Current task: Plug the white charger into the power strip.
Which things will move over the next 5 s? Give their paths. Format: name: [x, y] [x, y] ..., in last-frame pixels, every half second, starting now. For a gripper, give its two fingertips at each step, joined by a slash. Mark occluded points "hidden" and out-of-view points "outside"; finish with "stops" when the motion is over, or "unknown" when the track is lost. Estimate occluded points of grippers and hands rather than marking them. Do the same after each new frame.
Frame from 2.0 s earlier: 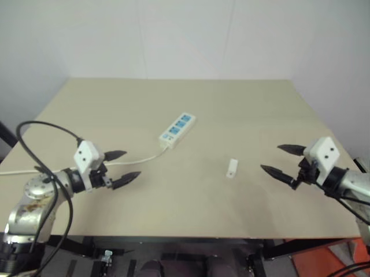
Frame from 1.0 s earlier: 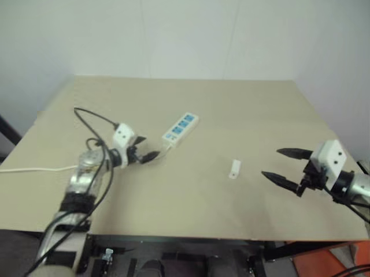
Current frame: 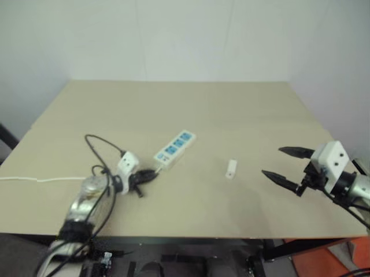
white power strip with blue sockets: [175, 149] [179, 151] [181, 151] [182, 151] [181, 154] [186, 154] [190, 163] [195, 172] [202, 193] [203, 196] [203, 197]
left gripper: [156, 171]/[158, 174] [155, 149]/[170, 165] [164, 149]/[178, 163] [170, 150]/[184, 163] [168, 154]/[182, 167] [171, 155]/[184, 167] [173, 160]/[182, 176] [174, 164]/[181, 185] [181, 180]/[183, 204] [184, 184]/[186, 207] [183, 185]/[185, 208]
right gripper: [278, 149]/[261, 171] [275, 149]/[259, 170] [276, 149]/[259, 170] [276, 149]/[259, 170] [272, 145]/[255, 167] [273, 144]/[256, 166] [263, 146]/[253, 171] [253, 148]/[250, 175] [243, 156]/[248, 183] [235, 156]/[249, 179] [225, 163]/[245, 177]

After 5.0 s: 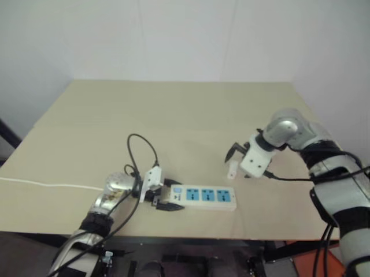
white charger: [232, 170] [232, 170] hidden hidden [207, 155] [190, 177] [188, 184] [191, 184] [192, 182] [191, 184] [193, 188]
right gripper: [225, 163]/[245, 177] [217, 166]/[243, 174] [227, 174]/[237, 175] [216, 160]/[219, 165] [204, 146]/[201, 156] [185, 166]/[180, 176] [183, 175]/[180, 185] [186, 174]/[182, 184] [187, 172]/[184, 182] [186, 174]/[183, 184] [188, 179]/[184, 189]

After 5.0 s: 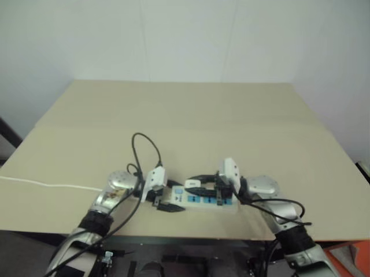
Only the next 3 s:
left gripper: [184, 186]/[186, 209] [186, 188]/[187, 211] [185, 188]/[186, 211] [184, 188]/[185, 211] [184, 187]/[185, 210] [164, 179]/[163, 205] [139, 173]/[143, 197]
right gripper: [188, 179]/[184, 189] [192, 181]/[189, 192] [191, 181]/[188, 196] [190, 181]/[187, 200] [193, 181]/[189, 205] [225, 172]/[223, 196] [264, 167]/[255, 190]

